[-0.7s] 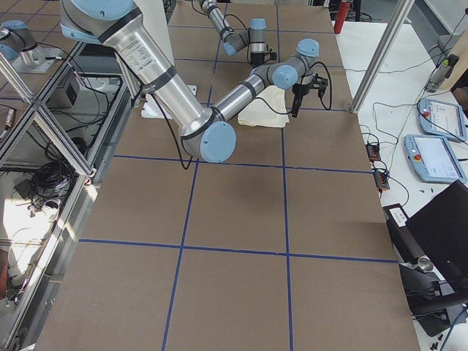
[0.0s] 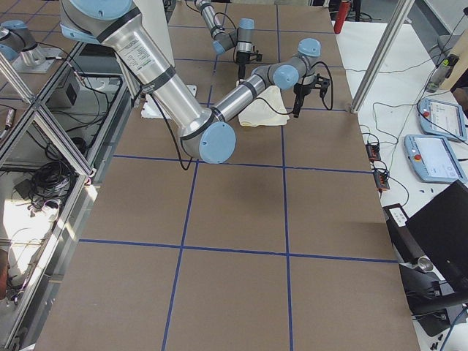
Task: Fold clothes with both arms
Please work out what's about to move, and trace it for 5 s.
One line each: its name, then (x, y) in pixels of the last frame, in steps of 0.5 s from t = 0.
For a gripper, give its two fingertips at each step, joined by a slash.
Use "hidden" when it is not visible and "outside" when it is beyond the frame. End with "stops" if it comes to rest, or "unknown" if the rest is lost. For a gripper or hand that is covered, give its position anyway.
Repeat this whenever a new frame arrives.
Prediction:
robot's left gripper: (238, 86)/(239, 88) (226, 90)/(225, 91) (221, 77)/(219, 77) (249, 51)/(250, 50) (273, 31)/(273, 34) outside/(292, 4) outside outside outside/(263, 1) stops
robot's right gripper: (300, 104)/(296, 117) (300, 104)/(295, 118) (299, 104)/(295, 118) (297, 111)/(294, 126) (294, 124)/(292, 140) (294, 152)/(297, 169) (281, 178)/(285, 200) (273, 194)/(276, 216) (268, 200)/(269, 224) (262, 207)/(261, 232) (257, 213)/(256, 238)

